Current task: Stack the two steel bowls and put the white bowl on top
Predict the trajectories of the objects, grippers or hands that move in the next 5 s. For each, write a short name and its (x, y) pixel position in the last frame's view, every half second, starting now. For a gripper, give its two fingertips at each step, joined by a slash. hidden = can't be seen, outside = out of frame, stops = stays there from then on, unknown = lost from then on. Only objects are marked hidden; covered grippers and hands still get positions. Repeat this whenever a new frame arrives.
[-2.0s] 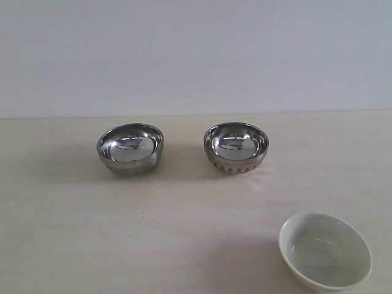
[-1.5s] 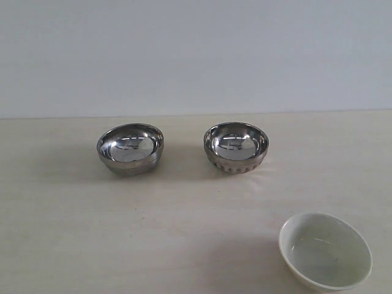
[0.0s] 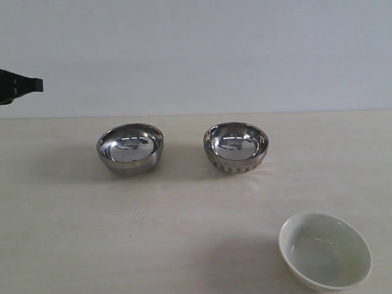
smooth steel bowl: (130, 149) (130, 149) (130, 149) (130, 149) (129, 150) (127, 143) (149, 146) (198, 184) (218, 207) (212, 208) (210, 211)
robot's left gripper: (13, 87)/(16, 87) outside (60, 113)/(96, 124) (77, 139)/(116, 142) (97, 159)/(121, 154) (107, 149)/(114, 147) (125, 136)/(131, 135) (184, 180)/(191, 180) (190, 196)/(198, 197) (188, 199)/(195, 200) (188, 201)/(196, 201)

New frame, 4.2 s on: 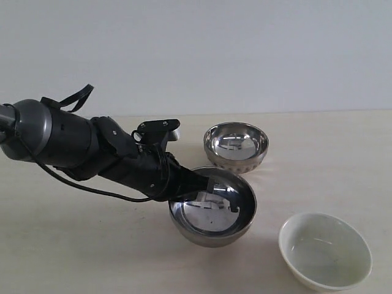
dimpled steel bowl: (236, 147) (236, 147) (236, 147) (236, 147) (236, 147) (236, 147) (234, 151) (233, 137) (225, 116) (210, 147) (200, 178)
robot's left gripper: (189, 194)/(197, 195) (188, 199)/(195, 200) (183, 201)/(203, 203) (180, 153)/(205, 152) (197, 120)/(224, 119) (202, 145)/(228, 143) (204, 154)/(224, 152) (210, 131)/(212, 131) (203, 106)/(205, 106) (185, 134)/(187, 134) (178, 168)/(180, 169)

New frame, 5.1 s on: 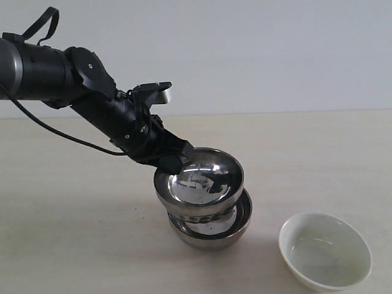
smooth steel bowl: (209, 212) (209, 212) (208, 212) (206, 210) (200, 205) (198, 203) (197, 202) (194, 201) stops
dimpled steel bowl: (198, 184) (206, 194) (211, 196) (208, 195) (202, 191) (198, 191) (197, 192) (194, 193) stops
robot's left gripper: (177, 170)/(180, 170) (186, 178)/(188, 179) (190, 180)/(192, 180) (190, 180)/(192, 181) (181, 178)/(200, 185) (175, 159)/(205, 168) (188, 135)/(190, 135) (175, 167)/(177, 167) (171, 170)/(173, 171) (186, 140)/(188, 141) (118, 42)/(121, 43)

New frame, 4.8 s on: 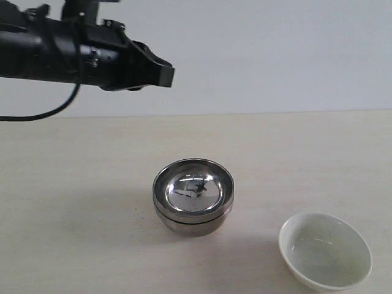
robot's left gripper: (167, 68)/(169, 69) (4, 30)/(7, 30) outside outside outside outside outside outside stops

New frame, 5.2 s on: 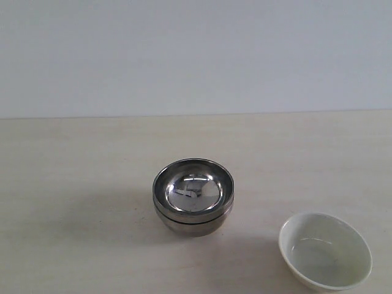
white ceramic bowl: (325, 252) (325, 252) (325, 252) (325, 252) (323, 245) (313, 212) (303, 179) (250, 130) (194, 157) (189, 186) (190, 186)
robot's right gripper: outside outside outside (351, 221)/(388, 207) (338, 239)/(367, 229) (325, 252)/(352, 246) (331, 216)/(331, 216) (278, 125)/(278, 125) (200, 159)/(200, 159) (212, 184)/(212, 184) (214, 183)/(214, 183)

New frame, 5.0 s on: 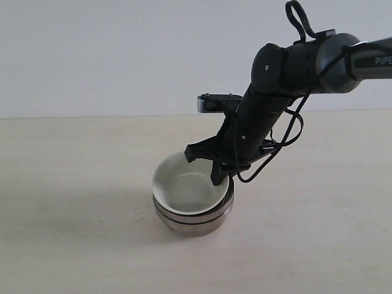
white ceramic bowl: (190, 186) (192, 186) (198, 186) (201, 186) stops
robot's right gripper: (214, 183)/(214, 183) (212, 181)/(218, 180) (202, 174)/(223, 172) (201, 156)/(223, 153) (227, 162)/(227, 162) (230, 171)/(230, 171) (233, 106)/(233, 106) (318, 82)/(318, 82) outside outside outside

